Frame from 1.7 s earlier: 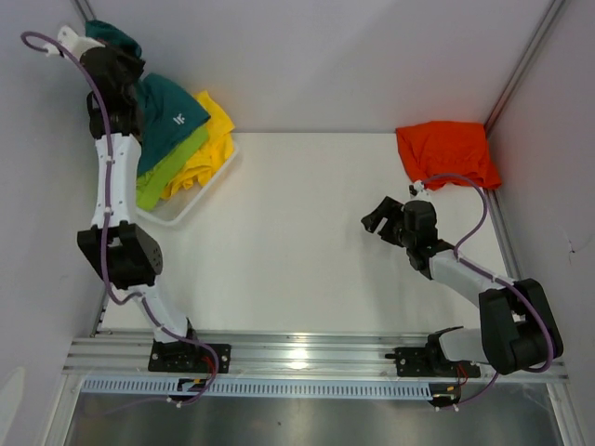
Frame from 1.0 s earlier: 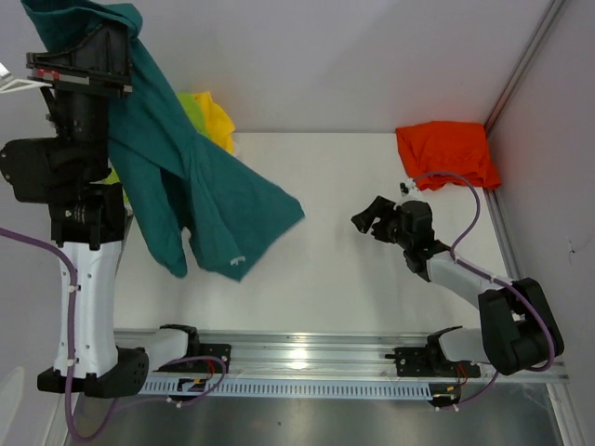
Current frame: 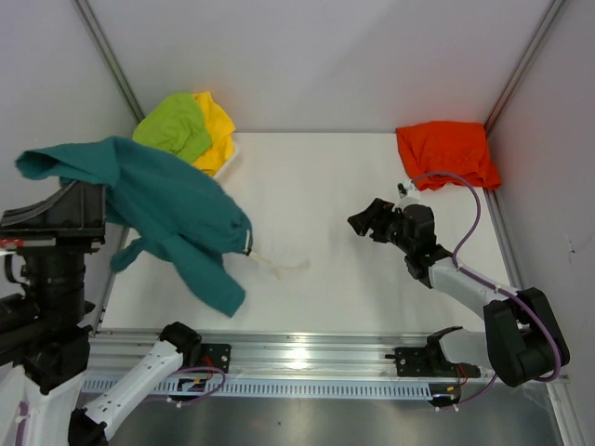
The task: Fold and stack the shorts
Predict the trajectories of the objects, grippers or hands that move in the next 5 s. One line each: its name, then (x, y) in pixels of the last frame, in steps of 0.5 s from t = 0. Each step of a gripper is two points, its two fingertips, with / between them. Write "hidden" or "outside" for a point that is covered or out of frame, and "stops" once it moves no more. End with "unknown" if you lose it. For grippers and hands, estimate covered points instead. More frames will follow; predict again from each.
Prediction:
teal shorts: (163, 206) (194, 244) (233, 263) (251, 267) (249, 269) (249, 269) (254, 269) (266, 266) (296, 263) stops
robot's left gripper: (101, 157)/(101, 157) (181, 155)/(181, 155) (313, 175)/(320, 173) (305, 136)/(331, 132) (222, 170)/(250, 160) (212, 192)/(241, 181) (207, 195)/(236, 185) (206, 197)/(236, 187) (212, 203)/(241, 194) (213, 209)/(242, 202) (213, 210)/(242, 203)
robot's right gripper: (349, 219)/(367, 222) (349, 218)/(368, 222) (356, 217)/(374, 221) (345, 224)/(362, 226) (286, 268)/(303, 265) (259, 321)/(278, 310) (250, 332)/(261, 326) (316, 275)/(316, 275) (367, 254)/(387, 261) (348, 299)/(366, 299) (346, 338)/(365, 338)

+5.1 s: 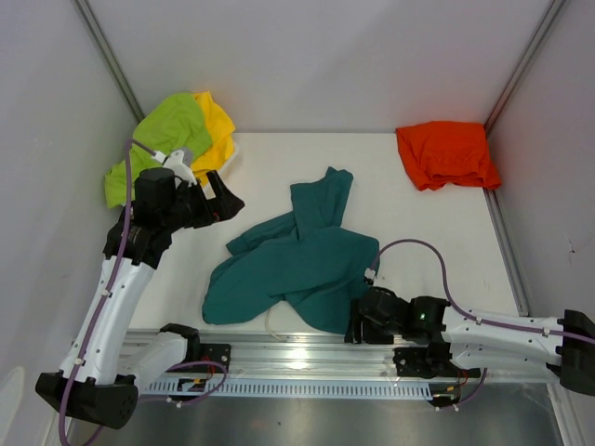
teal shorts: (296, 263) (296, 263) (292, 258) (304, 245) (337, 232) (343, 230) stops
robot's left gripper: (213, 210)/(242, 203) (213, 211)/(242, 204) (213, 212)/(242, 204) (222, 220)/(250, 214) (251, 240)/(280, 243) (291, 282)/(320, 304) (298, 311)/(328, 332) (314, 318)/(342, 335) (314, 314)/(333, 323) (315, 307)/(329, 313) (321, 309)/(321, 309)
robot's right gripper: (346, 339)/(364, 339) (341, 331)/(358, 332) (345, 301)/(345, 301) (390, 204)/(390, 204) (434, 187)/(434, 187) (433, 190)/(433, 190) (433, 191)/(433, 191) stops

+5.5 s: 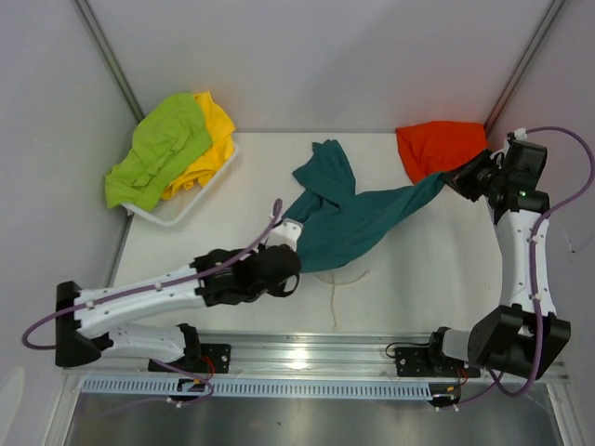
teal shorts: (347, 213) (357, 213) (353, 217) (333, 235) (338, 234) (353, 202) (299, 221) (314, 241) (325, 249) (330, 232) (331, 230)
robot's left gripper: (284, 276)/(284, 276) (253, 247)/(253, 247) (240, 219)/(240, 219) (254, 220)/(254, 220) (259, 222)/(259, 222) (232, 174)/(232, 174) (147, 174)/(147, 174) (175, 157)/(175, 157) (263, 175)/(263, 175) (277, 149)/(290, 151) (249, 136)/(277, 135)
robot's right gripper: (442, 176)/(442, 176) (454, 157)/(454, 157) (457, 162)/(457, 162) (437, 209)/(437, 209) (445, 209)/(445, 209) (470, 159)/(470, 159) (487, 185)/(487, 185) (500, 178)/(500, 178) (440, 188)/(440, 188) (424, 165)/(424, 165) (414, 133)/(429, 153)

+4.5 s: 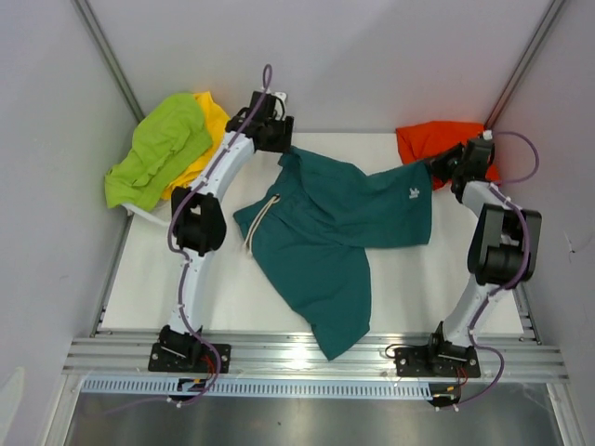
teal shorts: (330, 230) (331, 230) (331, 230) (331, 230) (332, 230) (336, 230) (331, 232) (320, 231) (315, 231) (311, 231) (308, 230)
robot's left gripper: (271, 148)/(290, 150) (249, 136)/(278, 135) (242, 199)/(270, 198) (228, 217)/(255, 212) (230, 215)/(255, 208) (246, 215)/(250, 214) (235, 208)/(235, 208) (223, 209)/(223, 209) (216, 211)/(216, 211) (211, 212)/(211, 212) (209, 213)/(209, 213)
robot's right gripper: (424, 159)/(424, 159) (414, 134)/(430, 153) (358, 179)/(379, 188) (324, 215)/(341, 217) (318, 221)/(333, 222) (320, 220)/(331, 221) (326, 205)/(327, 205) (320, 209)/(339, 211) (332, 290)/(355, 291) (334, 316)/(355, 322) (328, 328)/(350, 337)

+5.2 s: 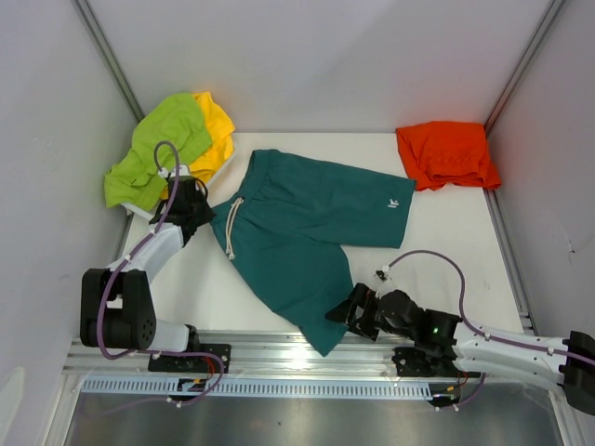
teal shorts: (308, 230) (307, 229) (305, 226) (303, 220) (302, 219) (295, 216) (290, 225) stops
robot's left gripper: (208, 212)/(208, 212) (207, 212)/(207, 212) (206, 212)/(206, 212) (205, 212)/(205, 212) (203, 213)/(203, 213) (194, 216)/(194, 216) (181, 222)/(206, 211) (192, 217)/(220, 204) (244, 238)/(268, 229) (289, 278)/(312, 279) (306, 304)/(333, 327)
robot's right gripper: (326, 316)/(344, 326) (331, 307)/(341, 313) (348, 286)/(348, 286) (357, 263)/(357, 263) (354, 255)/(354, 255) (360, 271)/(360, 271) (329, 299)/(329, 299) (326, 287)/(339, 288) (329, 283)/(348, 288) (335, 278)/(350, 285) (332, 278)/(342, 283)

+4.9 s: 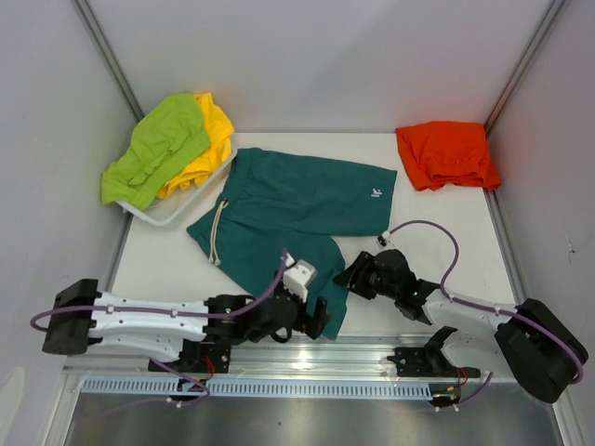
robot's left gripper: (303, 296)/(331, 315) (311, 316)/(336, 343) (322, 318)/(346, 344) (326, 318)/(341, 332) (328, 326)/(328, 326) (322, 323)/(322, 323) stops
robot's right gripper: (334, 279)/(343, 284) (330, 276)/(339, 281) (330, 276)/(339, 281) (330, 276)/(339, 281) (330, 274)/(340, 281) (333, 267)/(344, 276) (350, 252)/(350, 252) (356, 252)/(364, 257) (355, 286)/(371, 287) (351, 290)/(368, 289) (344, 284)/(361, 282)

